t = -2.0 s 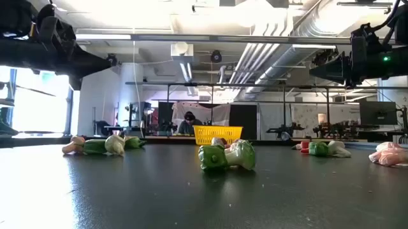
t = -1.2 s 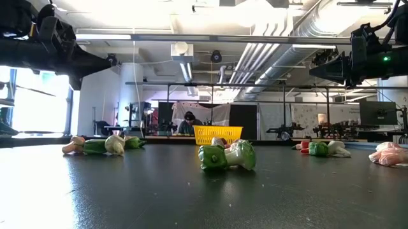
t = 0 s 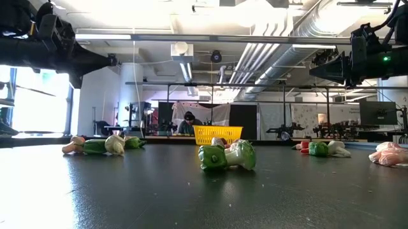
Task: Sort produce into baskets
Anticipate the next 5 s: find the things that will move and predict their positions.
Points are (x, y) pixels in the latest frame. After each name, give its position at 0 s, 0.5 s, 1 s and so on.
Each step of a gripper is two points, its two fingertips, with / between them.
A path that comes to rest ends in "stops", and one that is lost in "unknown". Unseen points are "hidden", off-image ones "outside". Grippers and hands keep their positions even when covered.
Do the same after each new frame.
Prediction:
green cucumber: (95, 147) (95, 147) (95, 147) (95, 147) (95, 147) (95, 147) (95, 147) (95, 147) (95, 147) (97, 146) (94, 106)
left gripper: (112, 62)/(112, 60) (112, 58)/(112, 56) (111, 51)/(111, 49) (111, 41)/(111, 39) (122, 61)/(123, 58) (133, 79)/(135, 77) (125, 98)/(128, 96) (105, 117)/(113, 115) (88, 144)/(103, 141) (91, 154)/(99, 151) (86, 111)/(97, 109)

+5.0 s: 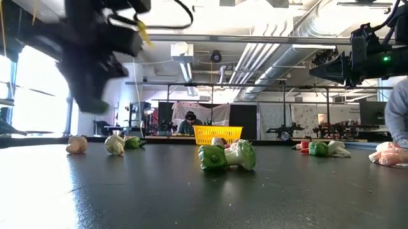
left gripper: (86, 111)/(97, 109) outside outside outside outside outside outside (149, 110)/(150, 107) (137, 120)/(139, 118) (141, 121)/(143, 119) (145, 121)/(147, 119)

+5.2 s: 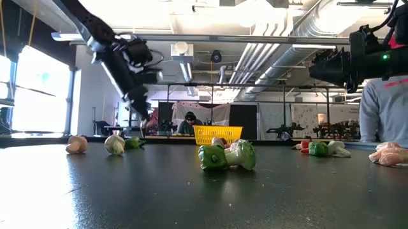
small pink vegetable: (145, 123) (193, 101) (211, 106) hidden hidden hidden hidden hidden hidden hidden hidden
left gripper: (146, 122)/(149, 120) (192, 100)/(195, 98) (211, 105)/(213, 103) (210, 112)/(212, 110) (205, 116)/(208, 114) (201, 121)/(203, 119) (205, 109)/(207, 107) (199, 87)/(200, 85) (190, 73)/(191, 71) (190, 63)/(190, 60) (192, 67)/(192, 65)
right gripper: (310, 74)/(309, 71) (310, 74)/(309, 71) (310, 75)/(309, 70) (310, 77)/(309, 71) (309, 80)/(308, 74) (308, 83)/(307, 78) (307, 75)/(306, 71) (305, 68)/(305, 65) (301, 80)/(300, 76) (301, 107)/(296, 104) (304, 128)/(301, 126)

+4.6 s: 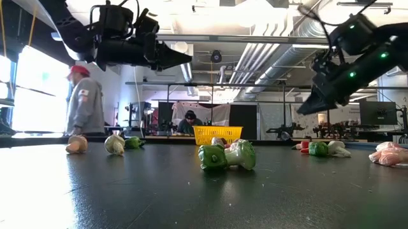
red chili pepper: (305, 145) (305, 145) (303, 145) (303, 133) (327, 94) hidden hidden hidden hidden hidden hidden
left gripper: (192, 60)/(192, 57) (192, 69)/(192, 67) (192, 76)/(192, 75) (192, 78)/(192, 76) (194, 75)/(194, 74) (194, 75)/(194, 73) (194, 75)/(194, 73) (194, 75)/(194, 73) (194, 75)/(194, 73) (193, 73)/(193, 71) (190, 69)/(190, 67)
right gripper: (302, 114)/(297, 112) (305, 131)/(301, 129) (308, 143)/(305, 142) (311, 135)/(308, 134) (339, 96)/(336, 94) (379, 28)/(376, 26) outside outside outside outside outside

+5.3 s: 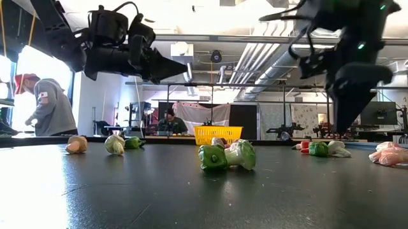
pale green broccoli: (338, 149) (355, 149) (373, 149) (383, 149) stops
left gripper: (187, 69)/(187, 67) (188, 69)/(188, 66) (188, 68)/(188, 66) (188, 68)/(188, 66) (188, 68)/(188, 66) (188, 69)/(188, 66) (188, 69)/(188, 67) (188, 70)/(188, 67) (184, 82)/(185, 80) (180, 92)/(181, 89) (178, 97)/(178, 94)
right gripper: (341, 135)/(336, 132) (334, 142)/(329, 140) (327, 149)/(323, 147) (323, 153)/(319, 151) outside outside outside outside (301, 71)/(298, 69) (258, 97)/(255, 95) (240, 132)/(235, 129)

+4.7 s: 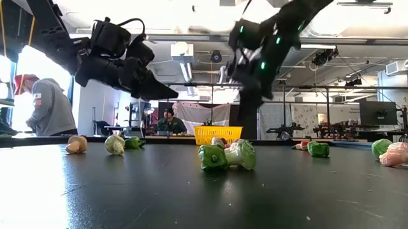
small beige vegetable: (236, 143) (236, 143) (229, 133) (227, 125) (226, 119) hidden hidden hidden hidden hidden hidden
left gripper: (178, 97)/(178, 94) (178, 97)/(178, 94) (178, 97)/(178, 94) (178, 97)/(178, 95) (177, 99)/(178, 97) (160, 111)/(162, 108) (140, 123)/(144, 121) (133, 134)/(139, 131) (132, 142)/(141, 140) (136, 145)/(144, 142) (138, 144)/(144, 140)
right gripper: (240, 122)/(237, 120) (240, 139)/(234, 135) (231, 132)/(227, 130) (229, 124)/(225, 122) (228, 119)/(225, 117) (224, 119)/(219, 118) (216, 115)/(211, 113) (211, 113)/(206, 110) stops

